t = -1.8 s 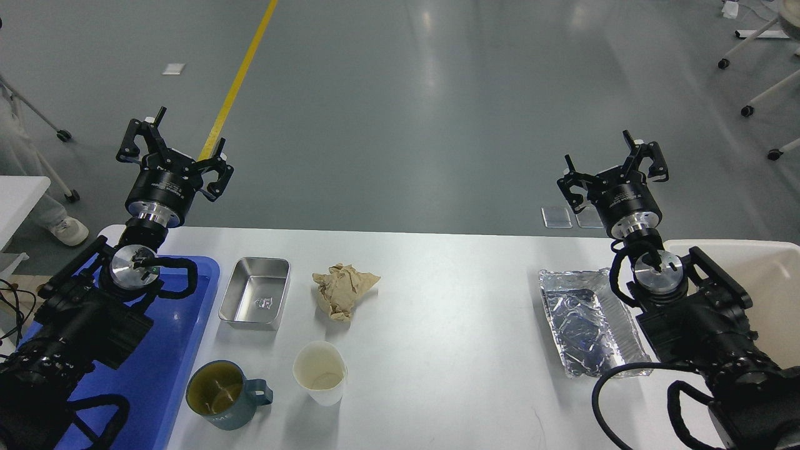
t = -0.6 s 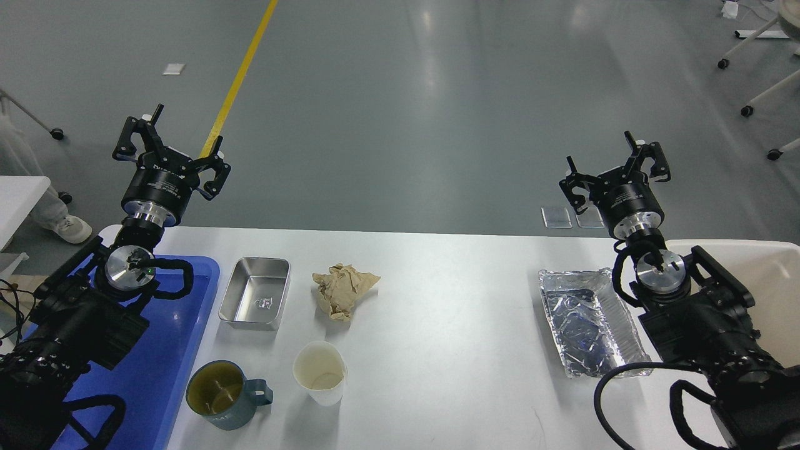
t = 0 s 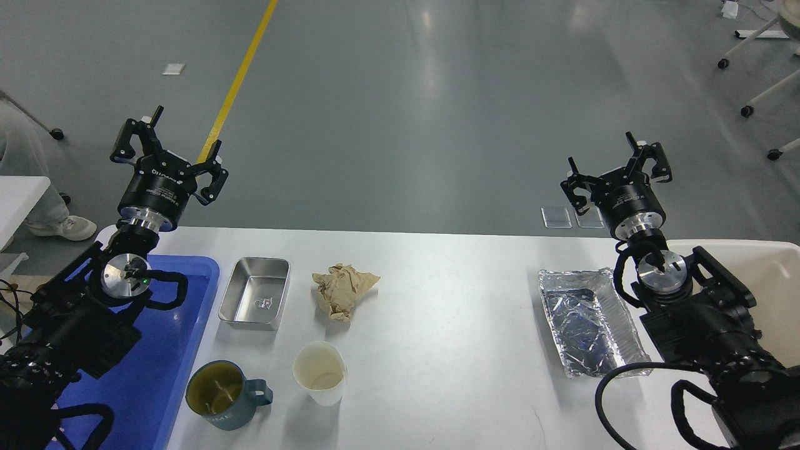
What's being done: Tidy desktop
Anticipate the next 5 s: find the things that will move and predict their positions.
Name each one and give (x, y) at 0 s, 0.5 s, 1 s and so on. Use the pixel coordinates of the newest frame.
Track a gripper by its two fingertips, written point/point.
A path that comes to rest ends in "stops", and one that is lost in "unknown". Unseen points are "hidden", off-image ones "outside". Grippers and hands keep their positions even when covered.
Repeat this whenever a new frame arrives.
robot's left gripper: (166, 108)/(218, 139) (118, 116)/(163, 158) (113, 147)/(139, 191) (89, 165)/(95, 209) (92, 203)/(71, 238) (26, 246)/outside (32, 262)/outside (32, 287)/outside (61, 287)/(7, 308) (144, 337)/(103, 349) (184, 361)/(151, 364)

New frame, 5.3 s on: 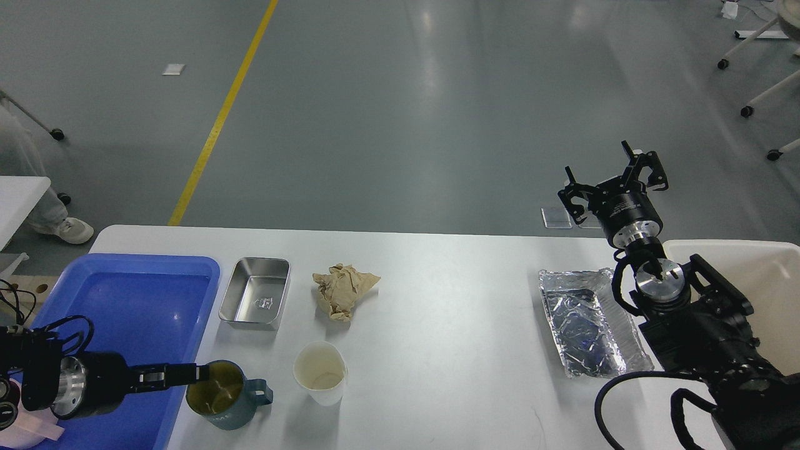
teal mug with yellow interior: (225, 394) (227, 394) (232, 397) (218, 392) (168, 366) (115, 324) (62, 312) (77, 339) (55, 380) (83, 386) (89, 405)
robot's left gripper: (211, 369)/(181, 373) (220, 378)/(202, 380) (207, 384)/(202, 384) (205, 389)/(205, 389) (142, 365)/(142, 365) (75, 325)/(75, 325) (17, 328)/(17, 328) (49, 356)/(49, 356) outside (46, 408)/(46, 408) (42, 423)/(42, 424)
robot's right gripper: (619, 139)/(568, 163) (621, 140)/(571, 164) (622, 141)/(572, 164) (632, 138)/(580, 161) (630, 136)/(578, 160) (630, 135)/(578, 159) (630, 136)/(579, 160) (631, 133)/(579, 157) (632, 134)/(580, 158) (637, 135)/(585, 159) (640, 135)/(588, 159)

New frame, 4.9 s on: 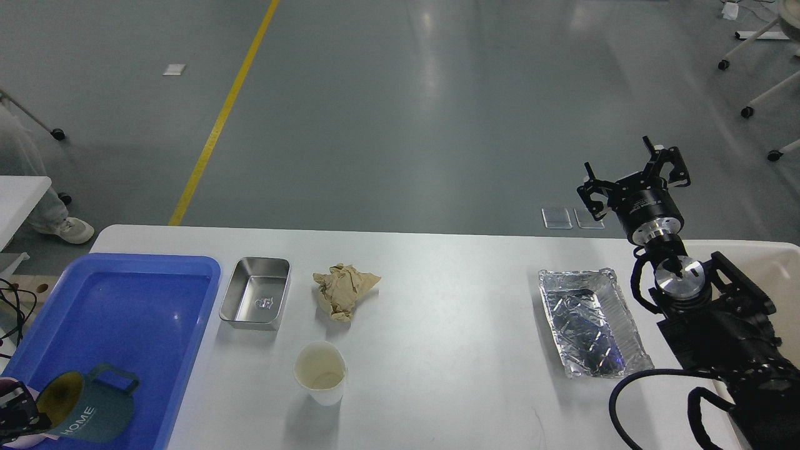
teal mug with yellow interior: (89, 405) (94, 408) (98, 412) (103, 418) stops
robot's left gripper: (44, 421)/(44, 421) (52, 425)/(49, 428) (62, 413)/(45, 429) (56, 386)/(24, 416) (58, 286)/(34, 316) (26, 223)/(0, 253) (7, 197)/outside (89, 211)/(62, 238) (166, 242)/(140, 264) (220, 260)/(195, 274) (230, 274)/(209, 282)

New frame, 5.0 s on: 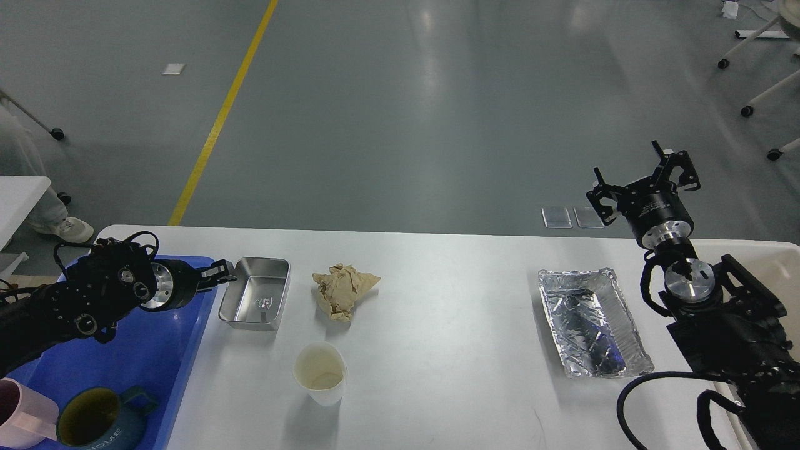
small rectangular steel tray: (255, 292) (256, 291) (259, 287) (260, 279) (183, 261) (100, 253) (76, 228) (112, 269) (145, 288) (143, 299) (142, 304)
robot's left gripper: (230, 274)/(210, 282) (233, 287)/(218, 292) (231, 299)/(231, 299) (245, 292)/(245, 292) (160, 275)/(160, 275) (60, 274)/(60, 274) (51, 252)/(51, 252) (88, 297)/(88, 297) (121, 311)/(121, 311) (117, 329)/(117, 329) (122, 323)/(111, 333)

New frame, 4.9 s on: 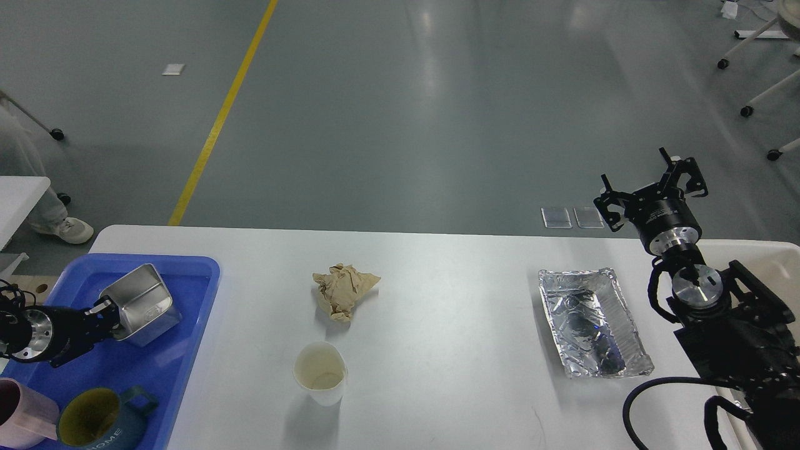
robot's left gripper: (121, 324)/(112, 333) (129, 314)/(108, 335) (132, 310)/(105, 337) (118, 332)/(118, 332) (124, 314)/(95, 341) (111, 290)/(79, 321) (139, 153)/(120, 187) outside/(138, 49) (110, 36)/(161, 83) (124, 74)/(180, 109) (132, 92)/(192, 113)

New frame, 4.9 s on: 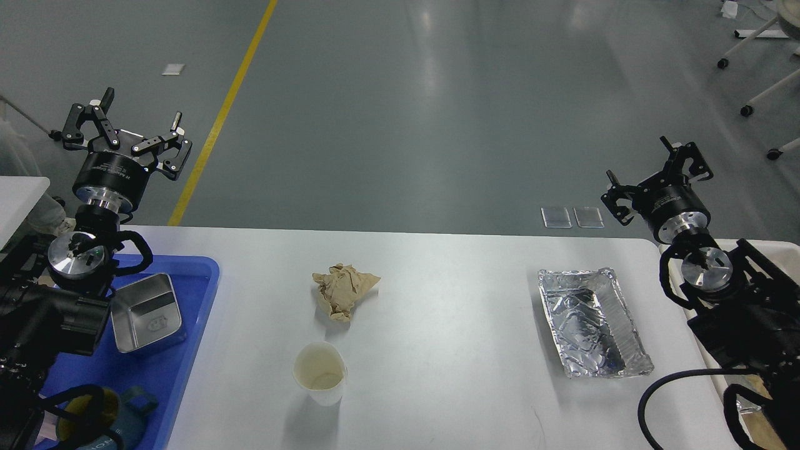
robot's left gripper: (121, 91)/(182, 112) (154, 97)/(212, 117) (160, 100)/(217, 121) (162, 102)/(218, 124) (166, 108)/(222, 130) (168, 111)/(223, 133) (175, 113)/(230, 135) (177, 123)/(231, 145) stops
robot's right gripper: (659, 137)/(611, 168) (668, 144)/(620, 176) (605, 161)/(576, 203) (611, 216)/(620, 259) (707, 249)/(742, 282) (744, 259)/(785, 292) (663, 315)/(693, 353) (634, 352)/(660, 401) (608, 355)/(629, 406) (604, 351)/(617, 384) (605, 351)/(614, 374)

